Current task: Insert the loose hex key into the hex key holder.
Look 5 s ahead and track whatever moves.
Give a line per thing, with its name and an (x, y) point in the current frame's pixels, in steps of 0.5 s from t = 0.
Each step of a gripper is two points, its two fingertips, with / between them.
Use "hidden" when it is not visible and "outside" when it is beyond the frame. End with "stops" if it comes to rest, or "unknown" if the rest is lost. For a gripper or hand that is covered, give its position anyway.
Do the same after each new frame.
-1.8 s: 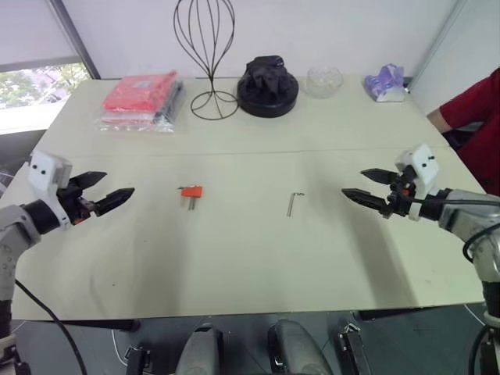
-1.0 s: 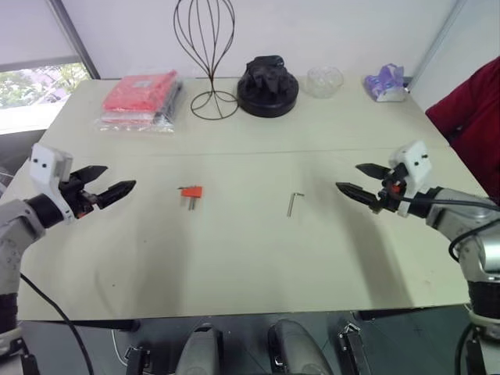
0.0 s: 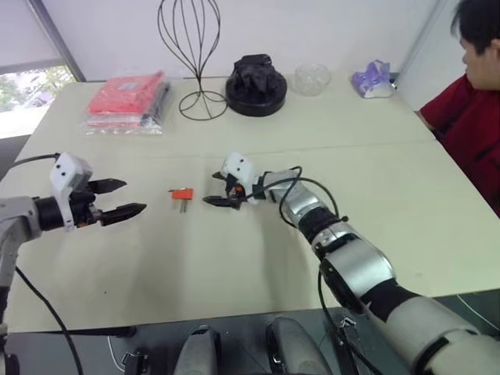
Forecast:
orange hex key holder: (182, 196) (182, 196) (180, 194) (177, 192) (187, 176) (205, 152) (205, 147) (204, 146) stops
left gripper: (127, 184)/(146, 205) (123, 192)/(146, 213) (118, 190)/(144, 209) (113, 186)/(141, 204) (138, 165)/(162, 181) (194, 137)/(206, 150) (213, 134)/(223, 147) (214, 135)/(224, 146) (214, 135)/(225, 144) (216, 137)/(225, 141) (217, 142)/(223, 145)
right gripper: (212, 176)/(202, 199) (202, 182)/(190, 204) (195, 184)/(186, 201) (189, 185)/(183, 196) (194, 169)/(195, 179) (208, 141)/(216, 157) (211, 136)/(218, 153) (211, 135)/(218, 152) (211, 133)/(218, 151) (207, 124)/(216, 156) (258, 143)/(250, 170)

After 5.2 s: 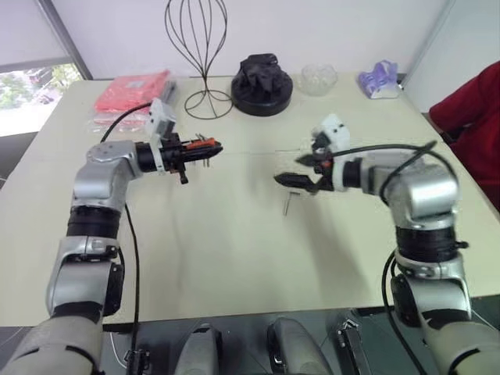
orange hex key holder: (201, 148) (213, 158) (212, 162) (217, 149) (223, 136) (226, 132) (226, 129) (224, 130) (227, 136) (228, 132) (230, 131)
silver hex key: (289, 202) (289, 202) (277, 201) (260, 140) (242, 79) (237, 73) (237, 86) (237, 90) (237, 87) (235, 95) (238, 96)
left gripper: (216, 145)/(223, 148) (230, 154)/(234, 158) (227, 158)/(231, 161) (234, 145)/(239, 148) (241, 132)/(246, 135) (243, 128)/(249, 132) (244, 126)/(250, 129) (242, 126)/(248, 130) (245, 133)/(250, 136) (245, 128)/(251, 131) (248, 128)/(253, 131)
right gripper: (295, 160)/(273, 177) (298, 168)/(274, 203) (262, 172)/(264, 192) (250, 120)/(250, 132) (239, 67)/(235, 72) (236, 63)/(231, 66) (235, 74)/(231, 77) (235, 77)/(230, 80) (234, 73)/(230, 77) (232, 80)/(227, 83) (234, 82)/(230, 85)

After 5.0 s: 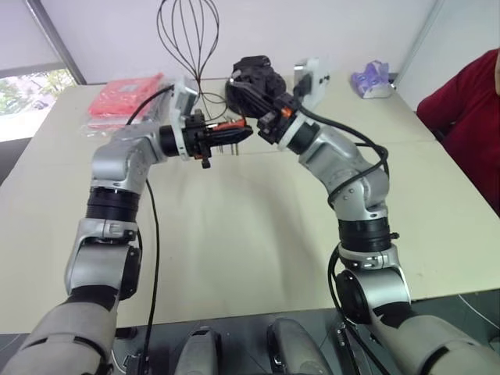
silver hex key: (238, 96) (237, 95) (232, 95) (234, 95) (236, 95) (236, 96) (237, 93) (237, 90) (237, 90) (237, 95) (238, 116)
right gripper: (234, 82)/(230, 85) (234, 80)/(229, 84) (227, 81)/(223, 85) (229, 81)/(224, 85) (230, 81)/(226, 85) (231, 83)/(227, 87) (234, 78)/(229, 81) (235, 74)/(231, 77) (236, 72)/(231, 76) (236, 78)/(231, 81) (245, 97)/(234, 105)

